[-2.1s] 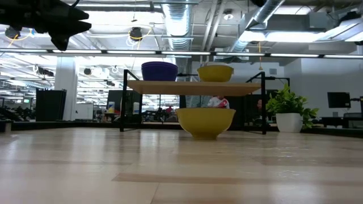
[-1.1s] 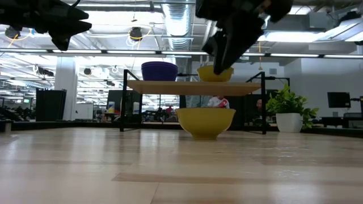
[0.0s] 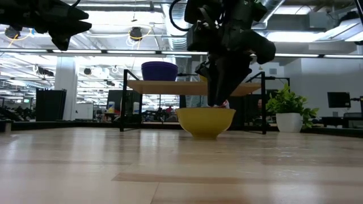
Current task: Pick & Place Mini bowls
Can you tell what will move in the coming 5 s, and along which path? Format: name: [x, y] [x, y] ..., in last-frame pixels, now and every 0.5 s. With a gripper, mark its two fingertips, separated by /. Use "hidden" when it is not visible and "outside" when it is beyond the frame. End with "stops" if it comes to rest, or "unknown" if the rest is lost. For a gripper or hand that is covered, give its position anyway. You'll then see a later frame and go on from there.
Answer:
yellow bowl: [205, 123] [205, 123] [205, 123] [205, 123] [204, 122] [202, 119] [196, 105] [183, 60] [176, 16] [196, 8] [212, 29]
robot's right gripper: [217, 103]/[211, 104] [221, 117]/[214, 118] [227, 98]/[217, 99] [229, 109]/[218, 109] [230, 128]/[221, 127] [221, 124]/[220, 124] [215, 111]/[214, 111] [196, 66]/[196, 66] [185, 12]/[185, 12] [209, 12]/[209, 12] [220, 30]/[220, 30]

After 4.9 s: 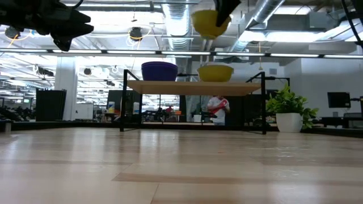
yellow bowl: [211, 24] [218, 48] [215, 50] [212, 52] [213, 55] [216, 60] [215, 60] [215, 62] [215, 63] [215, 65] [215, 68]
robot's left gripper: [94, 24]/[89, 14] [97, 31]/[92, 22] [93, 14]/[88, 5] outside stops
robot's right gripper: [217, 26]/[217, 26] [222, 49]/[222, 49] [218, 50]/[218, 50] [215, 53]/[215, 53] [216, 54]/[216, 54] [218, 61]/[218, 61] [218, 62]/[218, 62] [218, 62]/[218, 62] [217, 65]/[217, 65] [218, 65]/[217, 65] [219, 61]/[217, 61]

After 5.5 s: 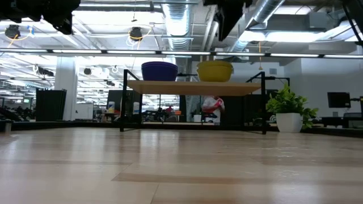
yellow bowl: hidden hidden hidden hidden hidden hidden hidden hidden hidden [351, 84] [272, 37]
robot's right gripper: [223, 40]/[220, 42] [245, 4]/[241, 10] [323, 15]/[311, 26] outside outside outside outside outside outside outside [292, 28]/[292, 28]

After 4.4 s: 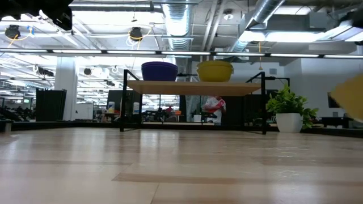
yellow bowl: [362, 97] [291, 44] [225, 22] [211, 27] [213, 44] [213, 49] [213, 54] [213, 59] [214, 60] [214, 65] [214, 65]
robot's right gripper: outside [320, 35]/[320, 35] [224, 15]/[224, 15] [211, 26]/[211, 26] [216, 43]/[216, 43] [217, 49]/[217, 49] [217, 54]/[217, 54] [217, 59]/[217, 59] [217, 59]/[216, 59] [217, 58]/[216, 58] [212, 40]/[210, 40]

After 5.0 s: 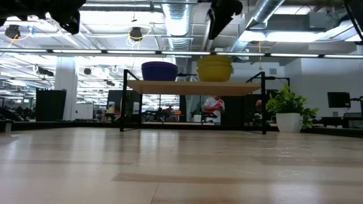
robot's right gripper: [212, 40]/[210, 40] [215, 53]/[215, 53] [215, 54]/[215, 54] [215, 54]/[215, 54] [219, 28]/[219, 28] [235, 17]/[235, 17] [254, 24]/[254, 24] [268, 32]/[268, 32] [276, 40]/[276, 40] [276, 30]/[276, 30] [285, 30]/[285, 30]

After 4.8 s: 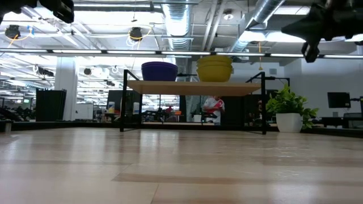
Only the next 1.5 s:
robot's left gripper: outside [81, 0]/outside [93, 10]/outside [100, 30]/[93, 20]
robot's right gripper: [281, 30]/[281, 30] [283, 43]/[283, 43] [285, 45]/[285, 45] [282, 51]/[282, 51]

